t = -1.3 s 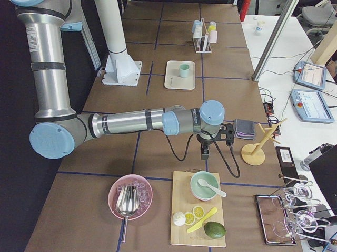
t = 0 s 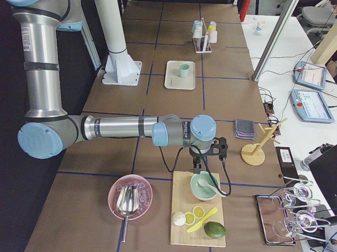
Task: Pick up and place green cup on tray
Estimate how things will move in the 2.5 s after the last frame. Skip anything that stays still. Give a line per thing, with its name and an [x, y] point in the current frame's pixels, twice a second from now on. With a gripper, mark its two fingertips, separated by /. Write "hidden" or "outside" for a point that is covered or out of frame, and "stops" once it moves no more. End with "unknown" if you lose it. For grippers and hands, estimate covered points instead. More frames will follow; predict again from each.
robot's right gripper: [197, 151]/[196, 169] [195, 154]/[194, 172] [192, 163]/[191, 182] [191, 165]/[189, 184] [185, 164]/[183, 183] [184, 164]/[183, 183]

